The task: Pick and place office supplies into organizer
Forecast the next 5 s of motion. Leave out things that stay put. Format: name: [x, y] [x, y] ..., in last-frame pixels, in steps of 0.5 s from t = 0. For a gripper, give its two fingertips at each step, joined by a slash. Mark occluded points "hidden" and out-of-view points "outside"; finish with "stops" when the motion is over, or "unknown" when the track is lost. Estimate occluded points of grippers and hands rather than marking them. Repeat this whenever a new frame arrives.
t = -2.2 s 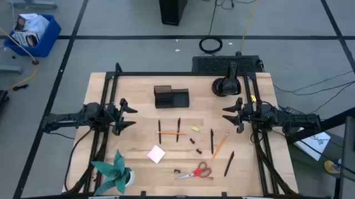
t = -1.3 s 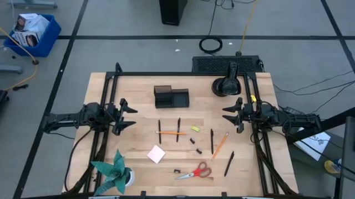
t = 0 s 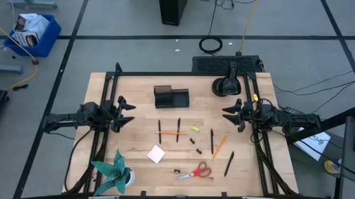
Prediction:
robot's left gripper: [137, 108]/[135, 118] [135, 103]/[132, 111] [137, 100]/[137, 107] [142, 105]/[143, 112] [142, 106]/[143, 113] [143, 106]/[143, 113] stops
robot's right gripper: [222, 116]/[222, 111] [222, 123]/[221, 118] [219, 128]/[218, 123] [209, 134]/[209, 128] [187, 140]/[187, 133] [171, 134]/[172, 127] [169, 132]/[170, 126] [167, 137]/[166, 131] [166, 134]/[166, 128] [167, 134]/[167, 128] [168, 133]/[168, 131]

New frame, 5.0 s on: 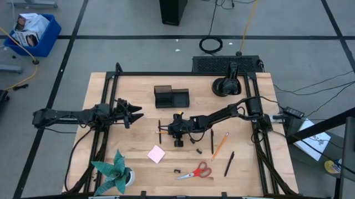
orange pencil: [171, 133] [169, 132] [164, 126] [158, 118] [156, 112] [155, 111] [155, 111] [155, 110] [155, 110] [155, 108] [155, 106]
robot's left gripper: [143, 109]/[144, 115] [142, 106]/[144, 112] [140, 101]/[140, 107] [142, 105]/[142, 111] [142, 103]/[143, 109] [144, 102]/[145, 108] [146, 102]/[147, 107] [147, 103]/[148, 106] [148, 105]/[148, 106] [148, 105]/[148, 105] [147, 102]/[147, 102]
robot's right gripper: [168, 133]/[168, 131] [165, 131]/[165, 130] [159, 126]/[159, 125] [155, 118]/[155, 117] [154, 110]/[154, 110] [154, 110]/[154, 109] [154, 110]/[154, 109] [154, 110]/[154, 110] [154, 111]/[154, 110] [162, 113]/[162, 110] [180, 112]/[181, 108]

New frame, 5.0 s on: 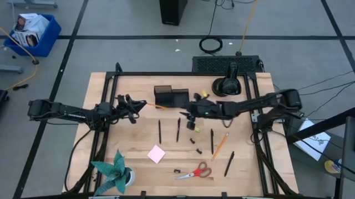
orange pencil: [155, 106] [156, 94] [153, 87] [158, 87] [159, 86] [158, 86] [158, 88] [161, 89] [166, 89] stops
robot's left gripper: [147, 102]/[147, 102] [147, 91]/[147, 91] [146, 78]/[147, 78] [156, 76]/[156, 77] [158, 73]/[158, 74] [155, 71]/[156, 72] [158, 76]/[159, 77] [160, 76]/[161, 77] [161, 75]/[165, 78] [167, 93]/[168, 98] [167, 113]/[167, 120]
robot's right gripper: [180, 112]/[181, 108] [188, 116]/[189, 112] [188, 119]/[189, 115] [188, 119]/[189, 115] [189, 120]/[190, 116] [189, 120]/[190, 116] [189, 120]/[190, 116] [189, 120]/[190, 116] [190, 120]/[190, 116] [189, 130]/[189, 126] [191, 131]/[191, 127]

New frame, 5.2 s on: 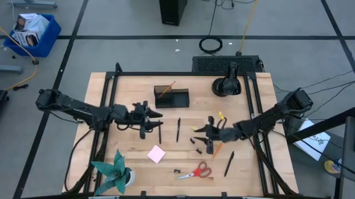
black binder clip: [199, 151] [199, 151] [199, 151] [199, 151] [195, 149] [189, 142] [179, 130] [175, 121] [171, 112] [168, 104] [165, 100]
robot's left gripper: [163, 116]/[163, 123] [157, 117]/[157, 124] stops
robot's right gripper: [194, 137]/[194, 132] [202, 147]/[203, 142] [198, 156]/[199, 150] [196, 154]/[198, 149] [196, 152]/[197, 151] [189, 141]/[189, 141] [178, 128]/[178, 128] [175, 119]/[175, 118] [170, 109]/[171, 109] [169, 99]/[169, 99] [161, 99]/[161, 99]

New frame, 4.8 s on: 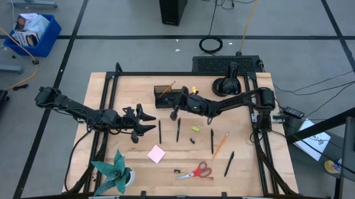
robot's right gripper: [164, 99]/[164, 99] [163, 94]/[163, 94] [164, 96]/[164, 96] [163, 97]/[164, 96] [163, 97]/[164, 95] [162, 97]/[163, 95] [161, 104]/[162, 101] [166, 124]/[166, 119] [176, 147]/[175, 140] [182, 160]/[181, 153] [186, 168]/[186, 160]

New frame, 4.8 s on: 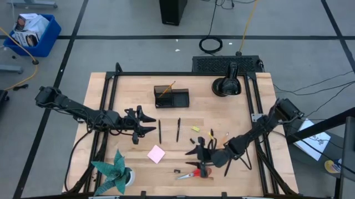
black binder clip: [192, 141] [192, 141] [192, 141] [192, 141] [192, 141] [192, 141] [192, 140] [185, 136] [177, 127] [171, 114] [168, 104]
robot's right gripper: [186, 163]/[186, 156] [185, 168]/[185, 161] [189, 148]/[191, 142] [191, 140]/[195, 136] [189, 140]/[192, 136] [191, 140]/[192, 137] [191, 139]/[191, 138] [185, 136]/[185, 136] [177, 125]/[177, 125] [170, 111]/[171, 111] [167, 101]/[168, 101]

